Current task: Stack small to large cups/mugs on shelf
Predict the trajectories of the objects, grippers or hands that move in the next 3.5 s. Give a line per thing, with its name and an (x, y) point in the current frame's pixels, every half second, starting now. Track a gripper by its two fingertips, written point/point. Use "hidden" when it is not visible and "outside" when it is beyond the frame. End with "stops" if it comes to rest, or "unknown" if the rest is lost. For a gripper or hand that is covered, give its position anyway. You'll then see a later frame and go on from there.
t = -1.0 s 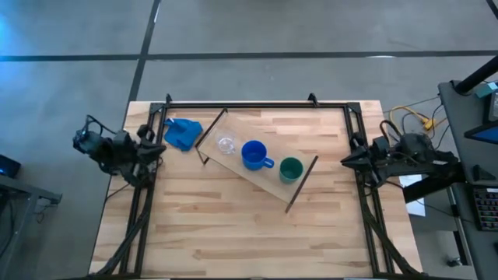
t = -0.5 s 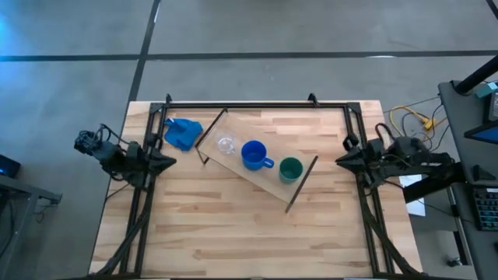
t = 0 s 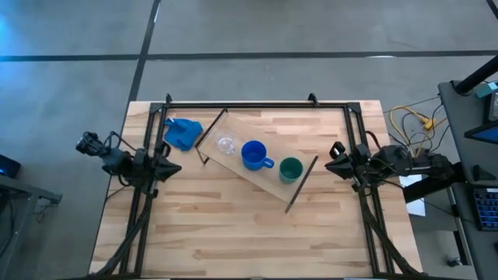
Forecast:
robot's left gripper: (181, 167)/(181, 167) (184, 170)/(184, 170) (187, 173)/(187, 173) (189, 175)/(189, 175) stops

